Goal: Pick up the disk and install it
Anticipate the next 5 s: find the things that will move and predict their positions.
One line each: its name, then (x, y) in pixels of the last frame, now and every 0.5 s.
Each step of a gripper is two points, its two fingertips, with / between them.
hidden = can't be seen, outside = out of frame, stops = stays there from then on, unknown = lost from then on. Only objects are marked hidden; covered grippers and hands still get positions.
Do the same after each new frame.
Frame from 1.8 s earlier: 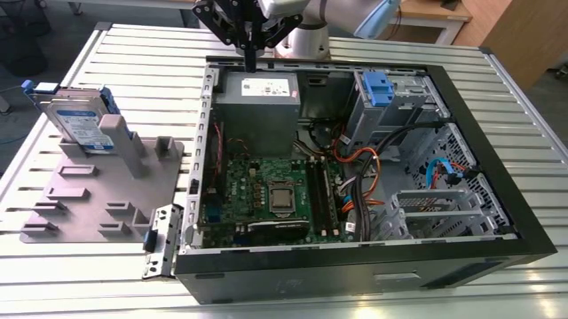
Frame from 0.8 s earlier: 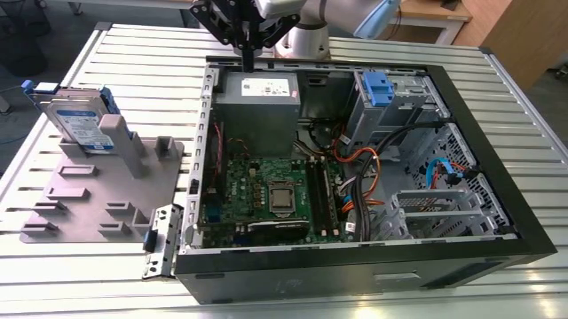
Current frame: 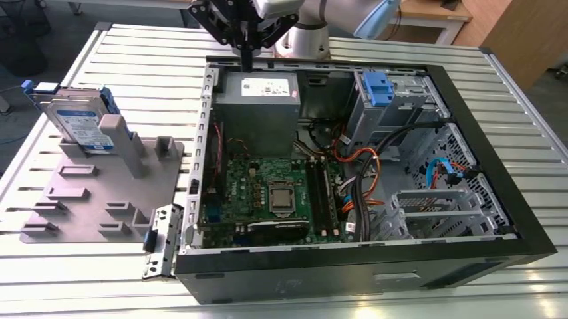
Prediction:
black robot gripper: (244, 72)/(249, 72) (243, 72)/(249, 72) (242, 72)/(248, 72) (241, 72)/(247, 72) (240, 72)/(246, 72) (239, 71)/(244, 71) (238, 71)/(243, 71) (236, 71)/(242, 71) (235, 71)/(240, 71) stops

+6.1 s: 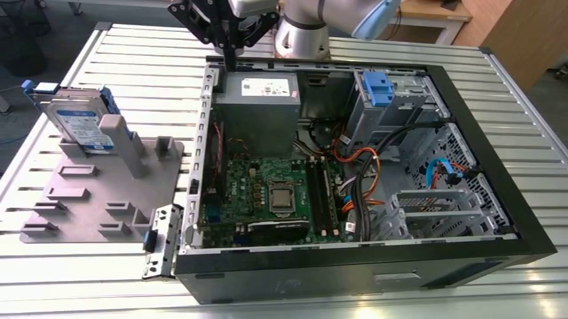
black robot gripper: (228, 71)/(233, 71) (226, 71)/(232, 71) (224, 71)/(230, 71) (223, 71)/(229, 71) (222, 71)/(227, 71) (221, 71)/(226, 71) (218, 71)/(223, 71) (214, 71)/(220, 71) (210, 70)/(216, 70) (205, 70)/(210, 70) (201, 70)/(207, 70)

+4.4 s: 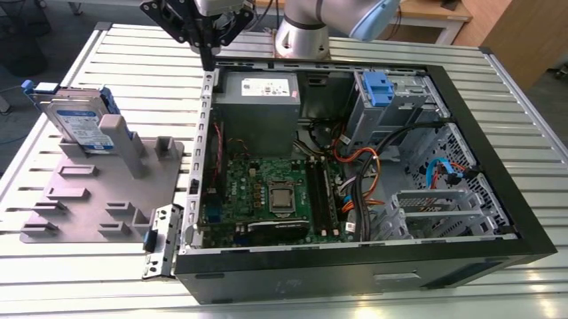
black robot gripper: (206, 70)/(211, 70) (202, 70)/(207, 70) (197, 70)/(202, 70) (191, 70)/(196, 70) (184, 70)/(190, 70) (178, 70)/(183, 70) (172, 69)/(177, 69) (165, 69)/(171, 69) (161, 69)/(166, 69) (157, 70)/(162, 70) (149, 70)/(155, 70)

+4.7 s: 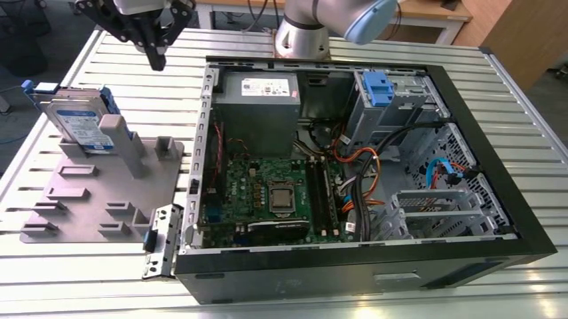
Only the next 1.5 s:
black robot gripper: (155, 70)/(161, 70) (145, 71)/(150, 71) (135, 71)/(140, 71) (124, 72)/(130, 72)

